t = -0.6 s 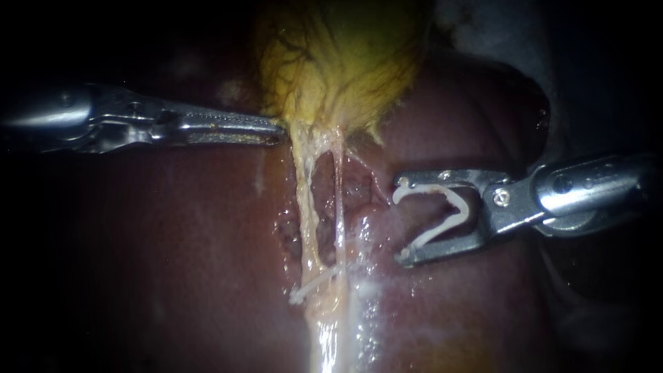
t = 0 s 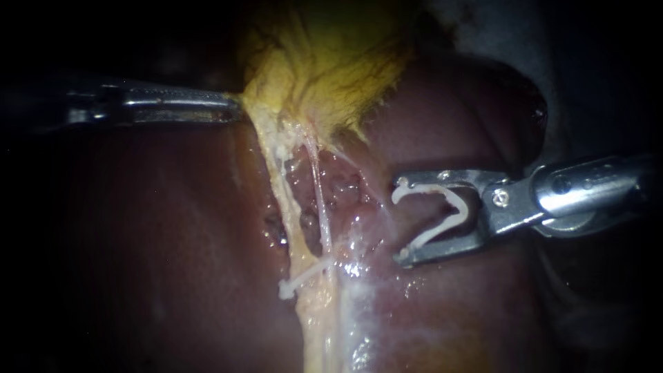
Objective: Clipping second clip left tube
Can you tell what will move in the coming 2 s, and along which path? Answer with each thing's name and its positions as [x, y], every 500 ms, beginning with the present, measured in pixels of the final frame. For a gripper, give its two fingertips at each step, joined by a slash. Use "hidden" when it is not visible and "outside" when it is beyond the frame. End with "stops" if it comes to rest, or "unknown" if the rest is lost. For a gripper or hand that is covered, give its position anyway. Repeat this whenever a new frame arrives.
white surgical clip: [431, 219] [377, 235] [339, 249] [335, 245] [308, 251]
right gripper: [395, 186]/[399, 262] [342, 208]/[348, 280] [306, 222]/[317, 288] [305, 222]/[316, 280] [278, 229]/[287, 289]

